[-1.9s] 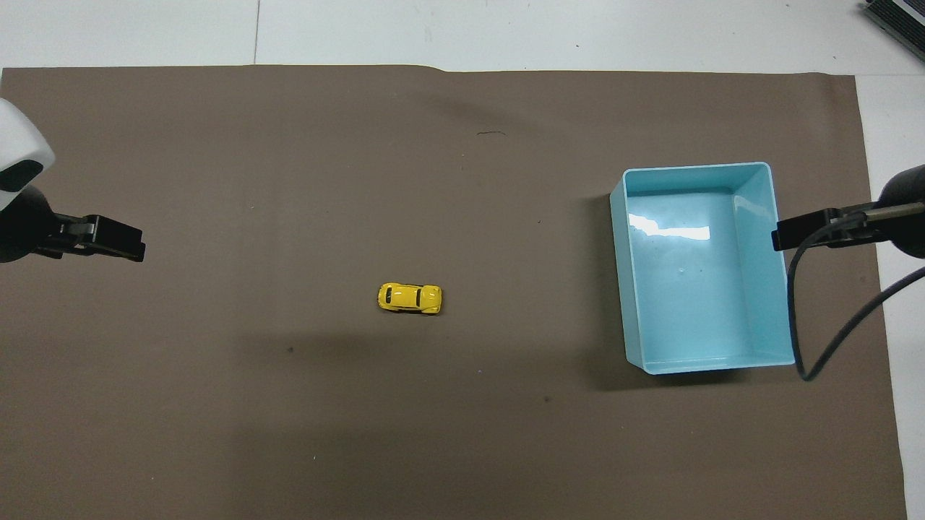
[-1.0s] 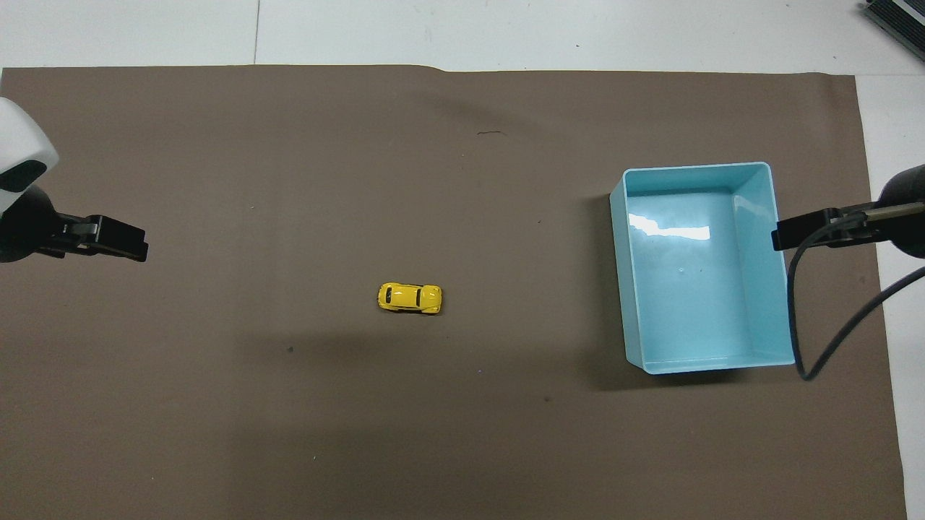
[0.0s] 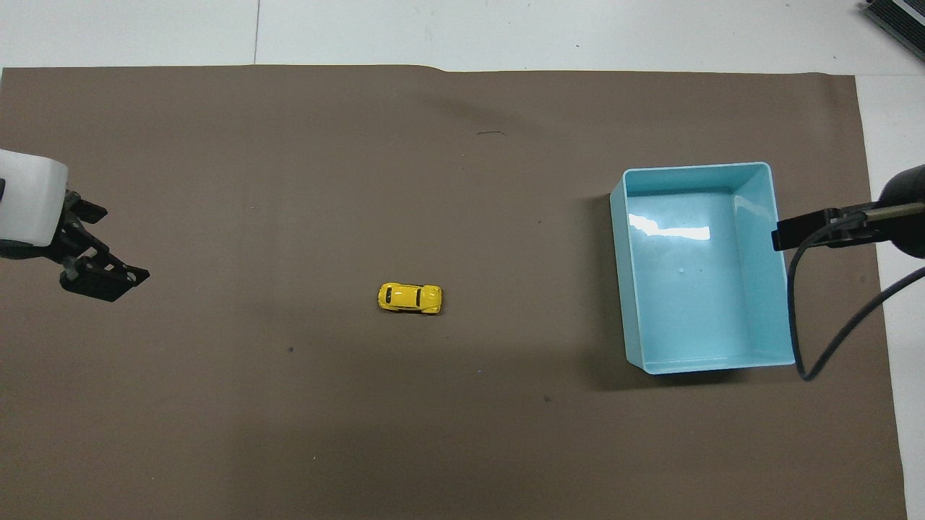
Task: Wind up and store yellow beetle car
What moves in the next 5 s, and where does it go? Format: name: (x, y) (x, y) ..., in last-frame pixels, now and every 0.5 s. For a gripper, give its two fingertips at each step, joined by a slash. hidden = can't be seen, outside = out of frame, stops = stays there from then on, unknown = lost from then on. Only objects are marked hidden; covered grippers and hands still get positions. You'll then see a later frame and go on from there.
yellow beetle toy car: (410, 298) (410, 298) (410, 298) (410, 298) (410, 298) (410, 298) (410, 298) (409, 298) (401, 298) (383, 296) (353, 295)
robot's left gripper: (139, 275)/(107, 214) (204, 272)/(192, 205) (277, 260)/(273, 198) (372, 284)/(371, 229) (399, 307)/(396, 255) (411, 320)/(404, 269) (414, 325)/(407, 275) (408, 311)/(404, 288) (406, 310)/(402, 287) (374, 307)/(371, 283) (329, 303)/(328, 279)

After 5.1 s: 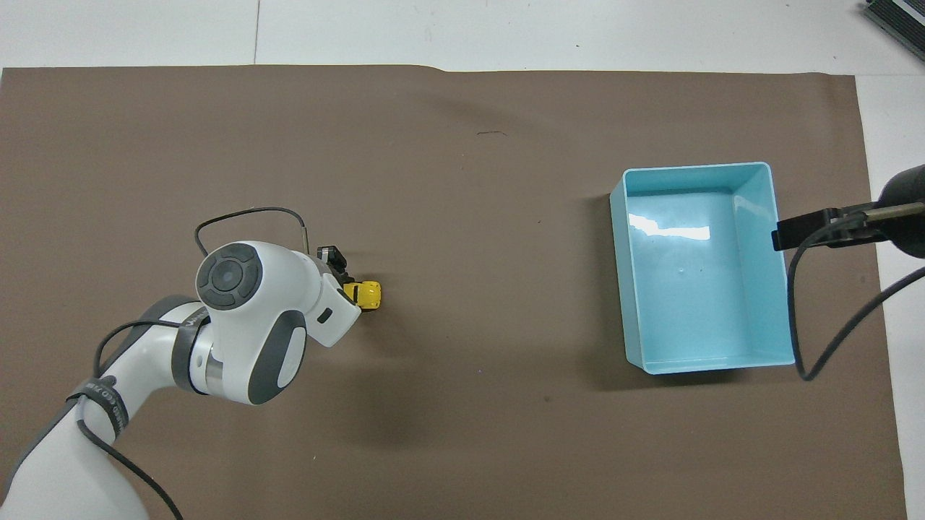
yellow beetle toy car: (350, 295) (420, 296) (483, 297) (554, 299) (586, 300) stops
robot's left gripper: (325, 303)/(324, 279) (310, 310)/(308, 259) (294, 278)/(278, 225) (237, 240)/(201, 192) (189, 229)/(133, 198) (170, 215)/(99, 210) (129, 235)/(47, 239) (124, 245)/(41, 253) (114, 246)/(32, 255) stops
robot's right gripper: (856, 235)/(780, 240) (856, 235)/(780, 240) (856, 235)/(780, 240) (856, 235)/(780, 240) (856, 235)/(780, 240) (856, 235)/(780, 240) (864, 240)/(788, 244) (871, 239)/(795, 253) (851, 221)/(798, 276) (820, 219)/(804, 295) (755, 221)/(756, 293)

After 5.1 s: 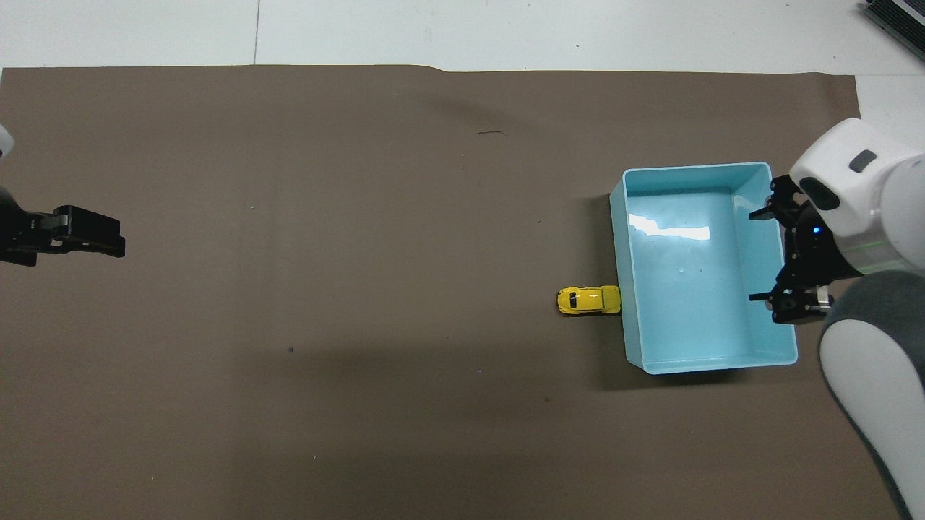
yellow beetle toy car: (590, 300) (590, 300) (590, 300) (590, 300) (590, 300) (588, 299) (570, 274) (584, 271) (694, 269) (689, 283) (681, 283)
robot's right gripper: (746, 221)/(747, 292) (686, 221)/(690, 286) (621, 226)/(621, 284) (604, 249)/(605, 304) (591, 271)/(592, 322) (588, 286)/(589, 311) (571, 262)/(570, 287) (627, 238)/(627, 266) (702, 251)/(706, 278) (689, 271)/(693, 295) (675, 269)/(680, 299)

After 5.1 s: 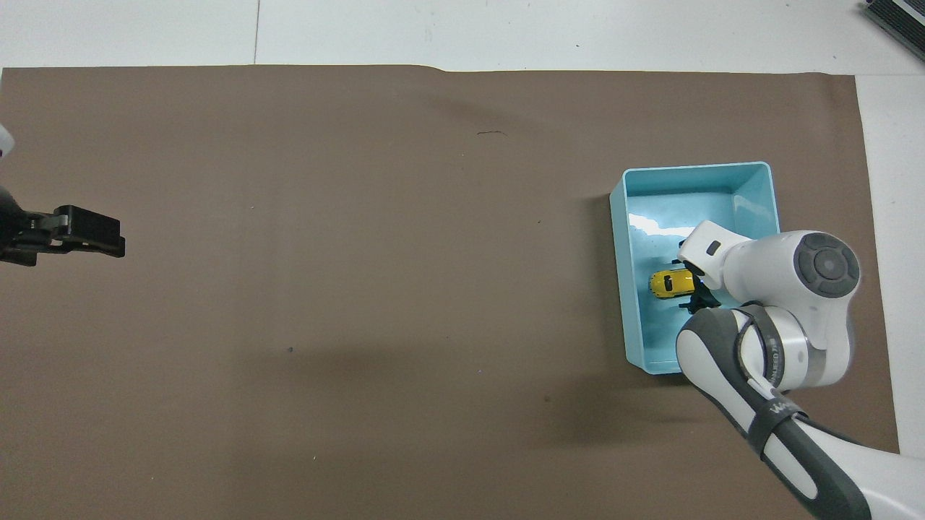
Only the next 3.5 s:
robot's right gripper: (675, 268)/(681, 302) (728, 238)/(733, 296) (793, 248)/(743, 290) (796, 247)/(728, 240) (804, 217)/(733, 211) (818, 214)/(744, 209) (838, 219)/(760, 214) (843, 219)/(765, 213)

